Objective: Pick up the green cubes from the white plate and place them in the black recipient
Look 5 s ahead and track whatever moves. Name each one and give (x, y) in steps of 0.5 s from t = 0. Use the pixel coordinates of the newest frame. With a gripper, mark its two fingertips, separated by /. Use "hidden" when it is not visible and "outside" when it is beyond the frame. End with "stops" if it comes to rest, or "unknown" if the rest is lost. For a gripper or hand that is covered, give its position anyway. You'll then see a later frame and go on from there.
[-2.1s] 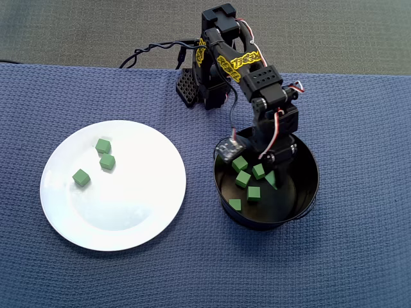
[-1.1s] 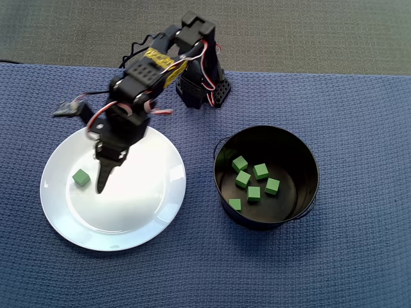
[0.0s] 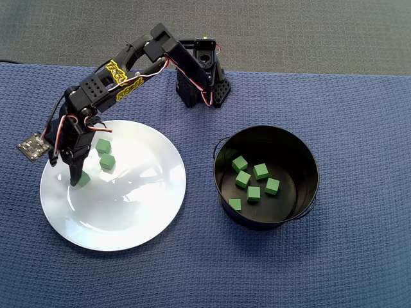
green cube: (81, 178) (81, 178) (86, 180) (141, 171) (227, 180) (256, 194) (254, 205) stops
gripper: (52, 169)/(65, 181) (77, 180)/(89, 190) (76, 183)/(78, 185) (119, 172)/(119, 174) (238, 175)/(239, 177) (251, 194)/(257, 203) (241, 164)/(247, 173) (141, 163)/(141, 165) (127, 170)/(134, 178) (122, 163)/(138, 169) (126, 173)/(142, 178)

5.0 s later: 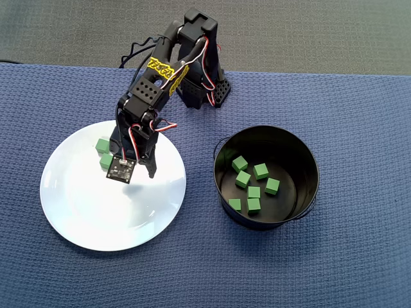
green cube: (107, 162) hidden hidden (100, 158) (100, 158) (100, 158) hidden (100, 157) (102, 155) stops
gripper: (126, 173)/(142, 177) (113, 166)/(128, 171) (102, 161)/(116, 167) (95, 155)/(110, 162) (89, 155)/(103, 162) (88, 159)/(98, 164) (80, 169)/(81, 169) (88, 164)/(105, 177) (93, 159)/(109, 171) (93, 156)/(108, 168) (98, 152)/(113, 162)

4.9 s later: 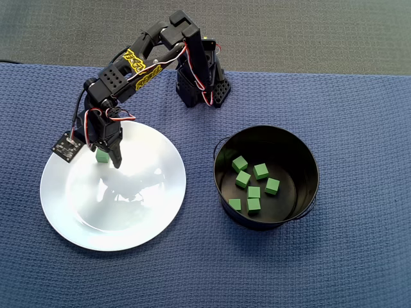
green cube: (103, 155) (103, 155) (103, 155) (103, 155) (103, 155) (103, 155) (103, 155) (102, 155) (100, 148) (107, 137) hidden
gripper: (94, 154)/(109, 165) (104, 147)/(120, 154) (101, 146)/(118, 151) (102, 147)/(120, 150) (101, 150)/(119, 154) (96, 155)/(113, 159) (93, 156)/(110, 160) (91, 158)/(98, 160) (93, 155)/(96, 156) (115, 143)/(117, 143) (179, 159)/(182, 160)

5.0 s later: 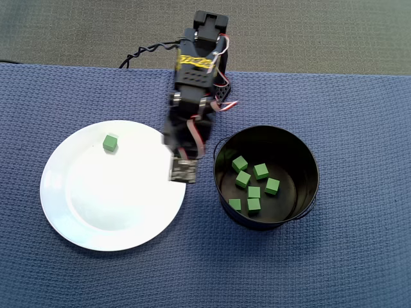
gripper: (179, 159)/(182, 160) (229, 163)/(231, 163) (227, 171)/(247, 174) (129, 170)/(129, 171) (117, 148)/(120, 152) (113, 137)/(121, 138) (107, 144)/(115, 147) (99, 145)/(107, 149) (100, 142)/(110, 146) (98, 145)/(105, 147) (103, 145)/(105, 146)

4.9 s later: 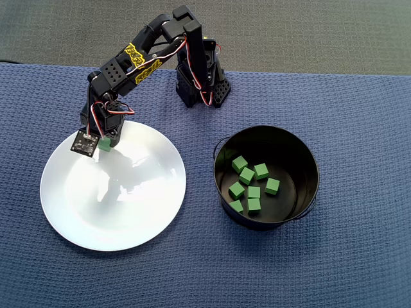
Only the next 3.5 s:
green cube: (105, 144) (119, 151) (200, 158) (223, 166) (246, 175) (259, 180) stops
green cube: (272, 186) (272, 186) (272, 186) (278, 186) (283, 186) stops
gripper: (100, 144)/(102, 145) (115, 152)/(118, 153) (198, 158)/(200, 159) (250, 165)/(252, 166) (239, 168)/(251, 178) (185, 152)/(185, 152) (186, 141)/(186, 141) (199, 147)/(199, 147)

